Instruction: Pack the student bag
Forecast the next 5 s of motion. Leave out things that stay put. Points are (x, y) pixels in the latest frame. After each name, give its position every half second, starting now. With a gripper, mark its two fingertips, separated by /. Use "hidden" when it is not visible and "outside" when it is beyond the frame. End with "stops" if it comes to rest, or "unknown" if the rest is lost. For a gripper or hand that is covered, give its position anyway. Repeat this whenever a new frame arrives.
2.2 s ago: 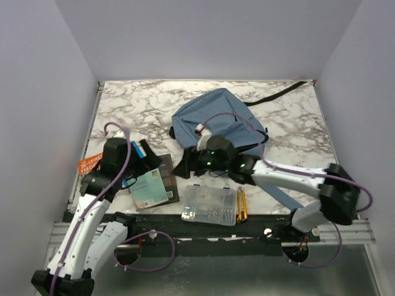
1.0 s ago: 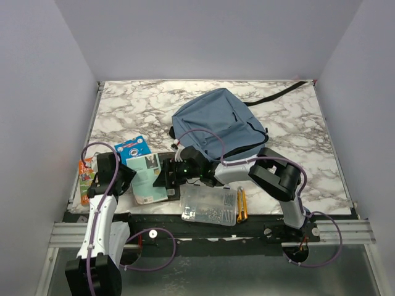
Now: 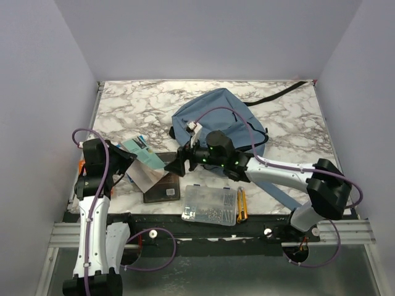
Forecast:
teal and yellow paperback book: (144, 163) (146, 172) (147, 173) (147, 173) (147, 173) (146, 172) (144, 168) (143, 166) (145, 162) (154, 159) (214, 133)
robot's left gripper: (134, 157)/(135, 155) (136, 154)/(136, 154) (132, 181)/(141, 165) (132, 182)/(141, 164) (137, 191)/(144, 171) (141, 183)/(145, 171) (139, 175)/(141, 171) (141, 171)/(142, 167) (143, 168)/(144, 164) (145, 164)/(146, 159) (163, 133)/(172, 125)
robot's right gripper: (165, 168)/(174, 157) (151, 179)/(163, 161) (154, 186)/(163, 178) (158, 178)/(163, 176) (156, 176)/(160, 175) (155, 176)/(159, 175) (150, 178)/(159, 174) (156, 189)/(160, 175) (146, 194)/(155, 173) (154, 169)/(156, 165) (203, 130)/(207, 128)

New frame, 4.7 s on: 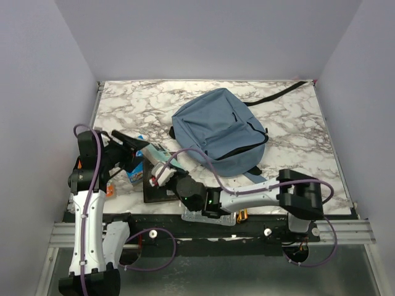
teal and yellow paperback book: (162, 160) (250, 115) (258, 133) (267, 151) (257, 164) (237, 164) (236, 153) (229, 146) (228, 147) (229, 148) (225, 141)
blue fabric backpack: (219, 132) (219, 132) (219, 132) (219, 132) (219, 134) (218, 137) (218, 138) (218, 138) (218, 139) (219, 141) (216, 138)
robot's left gripper: (143, 156)/(148, 142) (199, 135)/(212, 135) (238, 139)/(250, 150) (233, 147)/(239, 153) (229, 132)/(229, 133) (225, 131)/(226, 131) (230, 132)/(230, 133) (239, 133)/(239, 133) (236, 136)/(237, 137) (239, 139)/(240, 139) (238, 130)/(238, 130)
robot's right gripper: (163, 164)/(166, 160) (249, 118)/(253, 118) (281, 140)/(285, 141) (289, 147)/(293, 149) (261, 167)/(264, 169) (244, 160)/(245, 164) (246, 149)/(245, 153) (234, 136)/(233, 139) (229, 141)/(229, 151) (234, 154)/(235, 156) (225, 139)/(225, 141)

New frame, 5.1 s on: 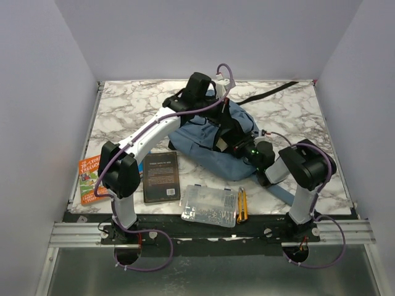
robot's left gripper: (235, 126)/(235, 126) (235, 130)/(235, 130) (234, 130)/(235, 130) (233, 128)/(234, 128) (233, 127)/(233, 127) (234, 128)/(235, 128) (236, 130)/(236, 130) (231, 134)/(235, 135) (181, 141)/(198, 142) (139, 176)/(156, 163) (144, 186)/(157, 172)
robot's right gripper: (223, 136)/(223, 138) (227, 135)/(230, 143) (219, 139)/(219, 140) (222, 139)/(227, 147) (228, 145)/(236, 154) (225, 142)/(231, 149) (227, 149)/(232, 154) (223, 141)/(228, 146) (245, 153)/(260, 158) (214, 147)/(227, 146) (171, 179)/(183, 179)

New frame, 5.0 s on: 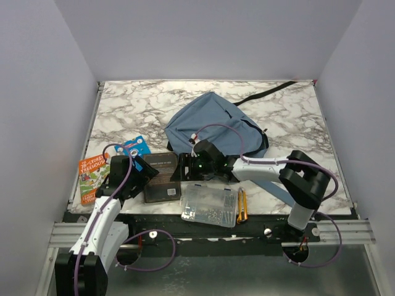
dark brown paperback book: (162, 177) (163, 177) (164, 174) (162, 172) (163, 169) (169, 166) (221, 119) (278, 146) (291, 147) (278, 149) (253, 153)
robot's left gripper: (144, 186)/(157, 171) (147, 183)/(160, 170) (154, 174)/(155, 174) (153, 171)/(153, 170) (154, 168)/(154, 168) (150, 166)/(157, 155) (161, 139)/(175, 140) (231, 145)/(244, 162) (243, 146)/(254, 164) (235, 145)/(237, 146) (220, 122)/(220, 122)
robot's right gripper: (171, 179)/(183, 179) (169, 175)/(180, 175) (170, 174)/(182, 174) (167, 193)/(178, 175) (163, 191)/(173, 173) (170, 174)/(170, 174) (226, 126)/(227, 126) (283, 150)/(284, 151) (293, 151)/(294, 151) (282, 150)/(283, 150) (253, 154)/(254, 155)

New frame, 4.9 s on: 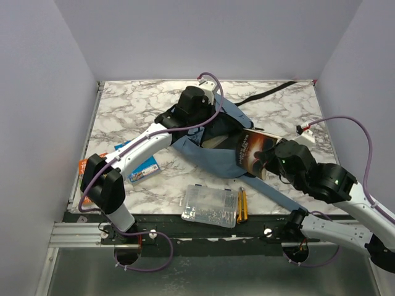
dark brown paperback book: (257, 152) (241, 155) (234, 150) (226, 149) (225, 150) (224, 147) hidden hidden hidden hidden hidden
robot's left gripper: (217, 118)/(218, 118) (222, 127)/(223, 128) (226, 133)/(226, 133) (229, 133)/(229, 133) (230, 136)/(230, 136) (231, 137)/(231, 137) (230, 136)/(230, 137) (229, 139)/(229, 139) (206, 138)/(220, 147) (113, 152)/(132, 139) (93, 173)/(104, 153)
robot's right gripper: (261, 154)/(261, 154) (254, 151)/(254, 152) (247, 148)/(247, 148) (225, 148)/(226, 150) (224, 153)/(229, 163) (231, 156)/(231, 156) (217, 142)/(219, 148) (218, 153)/(228, 162) (236, 154)/(250, 158) (202, 143)/(217, 142) (149, 169)/(162, 165)

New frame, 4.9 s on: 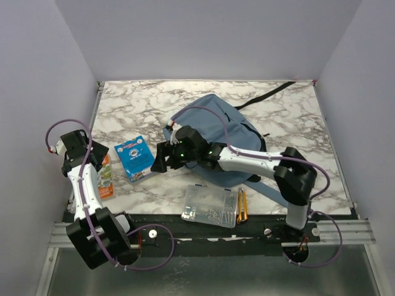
bright blue book with yellow spine: (137, 158) (137, 158) (140, 157) (144, 155) (145, 153) (150, 151) (157, 142) (169, 130) (200, 117) (263, 118) (304, 134)
robot's left gripper: (93, 172)/(104, 152) (103, 175)/(112, 156) (127, 167)/(134, 149) (133, 163)/(135, 160) (135, 156)/(135, 155) (137, 151)/(137, 150) (144, 146)/(144, 145) (150, 139)/(150, 138) (162, 143)/(166, 137) (212, 149)/(223, 156) (244, 150)/(254, 162)
robot's right gripper: (152, 168)/(165, 164) (144, 167)/(158, 163) (148, 163)/(162, 159) (150, 162)/(164, 160) (158, 157)/(174, 162) (155, 156)/(163, 163) (160, 144)/(165, 151) (163, 138)/(167, 144) (199, 123)/(202, 125) (276, 138)/(280, 139) (303, 148)/(307, 149)

